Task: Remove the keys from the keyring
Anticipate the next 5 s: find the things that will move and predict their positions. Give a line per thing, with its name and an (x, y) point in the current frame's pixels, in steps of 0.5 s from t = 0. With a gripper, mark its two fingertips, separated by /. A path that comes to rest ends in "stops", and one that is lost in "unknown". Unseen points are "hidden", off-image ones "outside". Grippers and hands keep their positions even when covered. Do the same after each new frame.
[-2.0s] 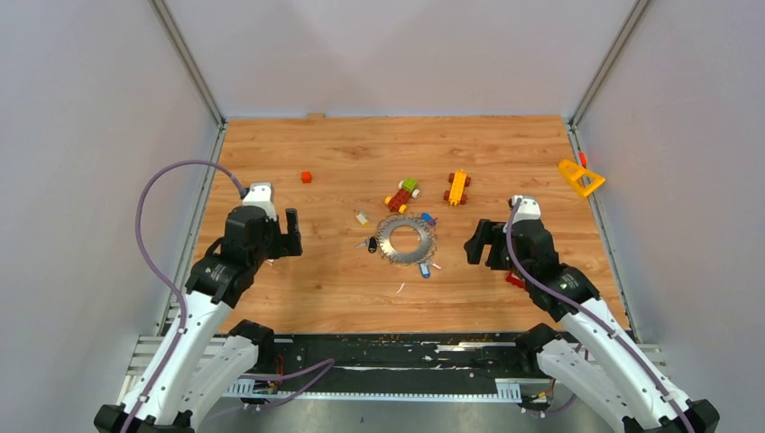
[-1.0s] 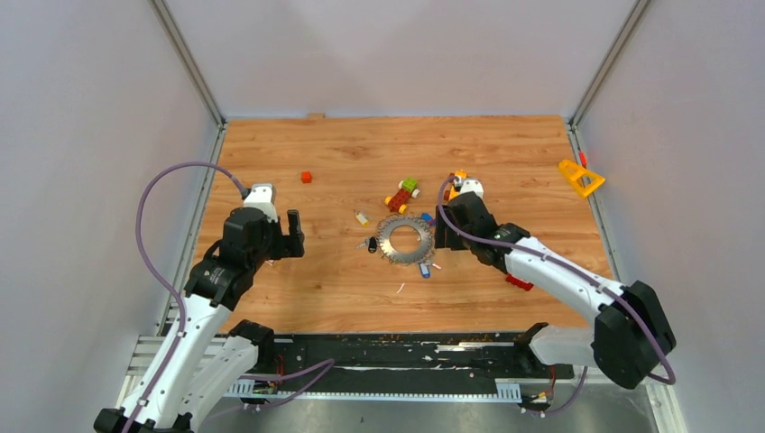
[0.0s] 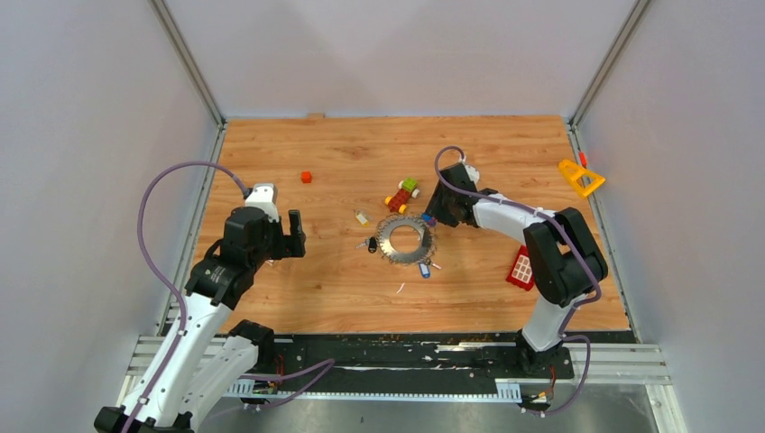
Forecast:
large metal keyring with keys: (405, 239) (405, 239) (405, 239) (405, 239) (414, 234) (423, 228) (436, 226) (439, 232) (417, 254) (455, 262) (453, 283)
robot's left gripper: (269, 236)/(303, 236) (269, 236)/(303, 236) (269, 237)/(303, 236) (269, 237)/(303, 236) (269, 237)/(303, 236) (267, 234)/(301, 234) (269, 229)/(303, 231) (290, 230)/(317, 237) (357, 255)/(385, 275) (380, 253)/(403, 277) (412, 270)/(425, 299)
robot's right gripper: (428, 212)/(439, 217) (429, 214)/(434, 216) (429, 213)/(435, 216) (429, 217)/(432, 218) (442, 204)/(443, 204) (447, 177)/(448, 177) (461, 192)/(462, 191) (429, 209)/(430, 209) (439, 225)/(440, 224) (470, 243)/(471, 242) (468, 262)/(469, 261)

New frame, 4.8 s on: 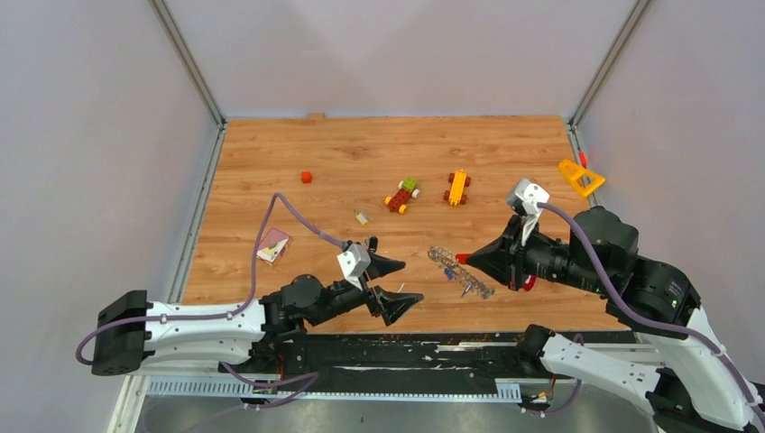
large metal keyring with keys: (460, 273) (444, 297) (459, 265) (443, 283) (449, 297) (454, 310) (454, 316) (451, 318) (437, 316) (440, 304) (439, 308)
robot's left gripper: (406, 265)/(422, 293) (420, 274)/(428, 293) (411, 270)/(421, 289) (445, 284)/(449, 293) (447, 285)/(449, 291) (449, 284)/(452, 293) (451, 289)/(452, 291) (447, 283)/(453, 302) (439, 277)/(447, 310) (447, 291)/(450, 299) (448, 295)/(448, 295)
robot's right gripper: (467, 257)/(468, 255) (470, 263)/(471, 261) (478, 252)/(479, 251) (468, 257)/(469, 256) (462, 270)/(462, 268) (459, 276)/(460, 275) (458, 279)/(458, 278) (458, 280)/(459, 279) (455, 282)/(456, 281) (451, 290)/(451, 288) (453, 289)/(455, 282)

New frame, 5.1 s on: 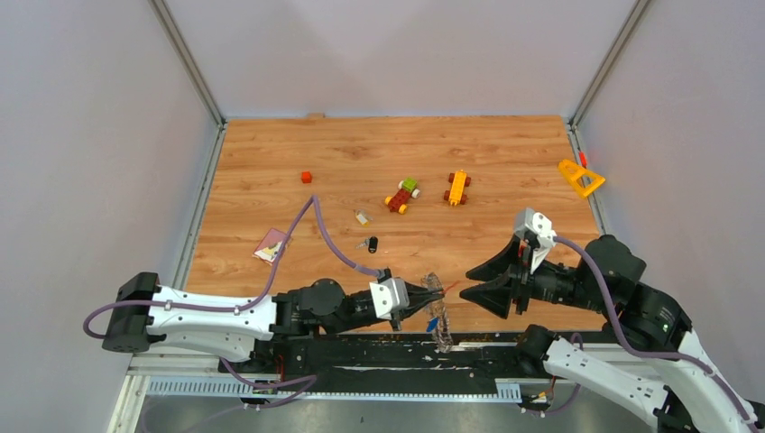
large metal keyring with keys: (436, 312) (415, 276) (416, 266) (414, 267) (405, 265) (403, 263) (401, 265) (409, 252) (416, 234) (443, 219) (445, 231)
robot's left gripper: (444, 293)/(444, 293) (415, 253)/(415, 253) (410, 247)/(410, 247) (410, 248)/(410, 248) (401, 243)/(401, 243) (395, 239)/(395, 239) (396, 240)/(396, 240) (377, 239)/(378, 242) (369, 244)/(378, 263) (389, 257)/(400, 296) (404, 253)/(417, 305)
robot's right gripper: (459, 291)/(464, 274) (444, 304)/(456, 273) (428, 284)/(441, 256) (413, 278)/(423, 259) (412, 273)/(416, 264) (407, 275)/(410, 266) (410, 271)/(411, 267) (425, 248)/(427, 243) (436, 232)/(437, 227) (471, 214)/(473, 209) (466, 228)/(467, 224)

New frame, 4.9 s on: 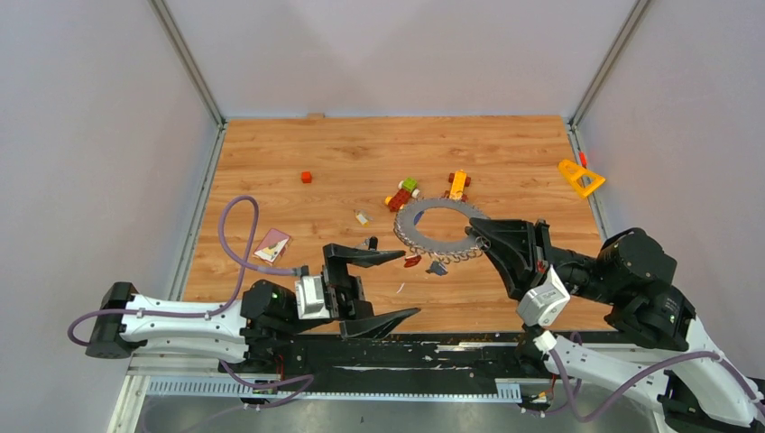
large metal keyring with keys: (443, 228) (452, 246) (451, 249) (451, 250) (455, 244) (457, 237) (458, 237) (458, 243) (458, 250) (450, 260) (447, 272)
robot's left gripper: (405, 255)/(418, 306) (423, 264)/(432, 308) (433, 274)/(437, 306) (441, 282)/(443, 298) (443, 288)/(443, 289) (441, 286)/(441, 288) (433, 280)/(433, 280) (442, 271)/(442, 271) (436, 270)/(436, 270) stops
robot's right gripper: (465, 225)/(467, 221) (475, 242)/(477, 238) (476, 246)/(477, 242) (474, 247)/(476, 243) (477, 242)/(479, 238) (479, 234)/(481, 230) (480, 235)/(482, 231) (478, 244)/(480, 239) (480, 249)/(482, 245) (474, 258)/(475, 254) (464, 271)/(465, 266)

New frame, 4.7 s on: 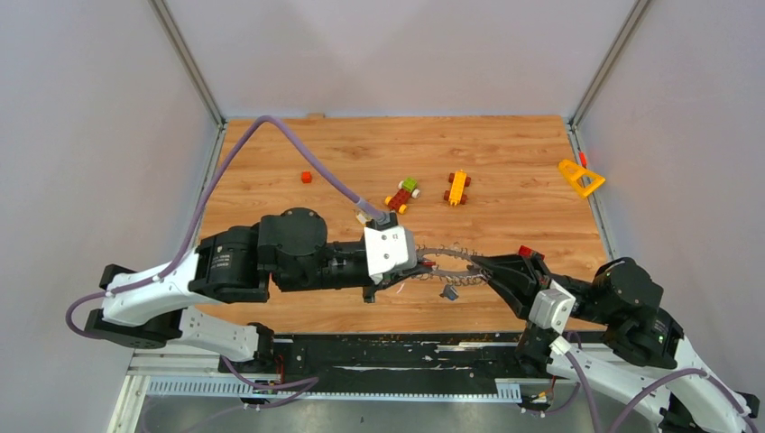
large metal keyring with keys: (449, 266) (444, 277) (439, 289) (433, 301) (423, 310) (420, 318) (428, 320) (425, 321) (438, 321) (444, 318) (437, 315)
robot's left gripper: (431, 267)/(431, 267) (433, 271)/(433, 271) (427, 269)/(427, 269) (427, 278)/(427, 278) (432, 294)/(432, 294) stops
robot's right gripper: (467, 264)/(468, 259) (464, 284)/(466, 272) (468, 300)/(472, 276) (474, 286)/(478, 264) (452, 285)/(452, 275) (440, 300)/(438, 282) (434, 297)/(434, 292) (436, 302)/(435, 293) stops

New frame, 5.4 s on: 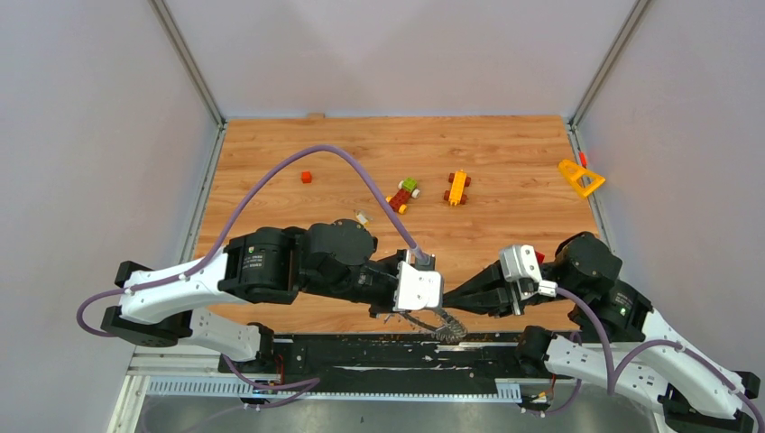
large metal keyring with keys: (429, 317) (440, 329) (435, 314) (440, 311) (445, 309) (437, 307) (418, 309) (421, 321) (439, 331) (424, 332) (415, 334)
robot's left gripper: (433, 299)/(433, 299) (433, 300)/(433, 300) (431, 298)/(431, 298) (433, 293)/(433, 293) (432, 291)/(432, 291) (427, 288)/(427, 288) (419, 287)/(419, 287) (424, 302)/(424, 302) stops
robot's right gripper: (433, 301)/(432, 298) (439, 304)/(439, 302) (440, 293)/(440, 291) (448, 288)/(448, 287) (453, 288)/(453, 286) (459, 289)/(459, 284) (453, 294)/(453, 278) (445, 307)/(444, 289) (430, 307)/(427, 295) (430, 310)/(428, 299) (427, 309)/(426, 305)

